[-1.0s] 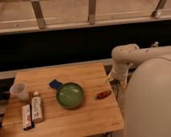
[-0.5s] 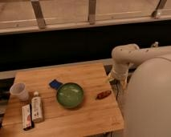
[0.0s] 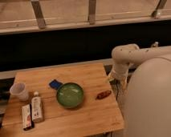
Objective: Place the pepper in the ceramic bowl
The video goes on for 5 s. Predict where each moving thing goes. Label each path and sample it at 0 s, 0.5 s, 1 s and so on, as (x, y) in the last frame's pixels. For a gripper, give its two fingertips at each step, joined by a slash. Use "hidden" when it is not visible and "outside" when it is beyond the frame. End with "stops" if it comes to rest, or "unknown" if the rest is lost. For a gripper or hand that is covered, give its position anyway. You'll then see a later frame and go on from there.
robot's right gripper: (107, 83)/(123, 87) (107, 83)/(123, 87) (107, 83)/(123, 87) (104, 80)/(120, 85) (100, 76)/(112, 85) (100, 79)/(112, 87) (99, 85)/(112, 93) (97, 90)/(109, 98) (95, 92)/(106, 100) (94, 92)/(106, 100) (98, 94)/(103, 98)

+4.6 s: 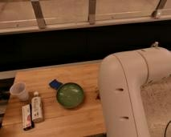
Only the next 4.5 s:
dark red pepper: (104, 95) (103, 94) (101, 93) (97, 93) (93, 93) (86, 96) (78, 99) (73, 98) (71, 99) (70, 99)
robot's right gripper: (95, 93)/(106, 100) (99, 95)/(102, 97) (101, 95)/(102, 96) (100, 91)/(100, 91) (93, 91)/(94, 92) (86, 97)/(87, 98) (77, 99)/(79, 99) (73, 99)/(74, 99) (68, 101)/(72, 101) (63, 100)/(78, 101)

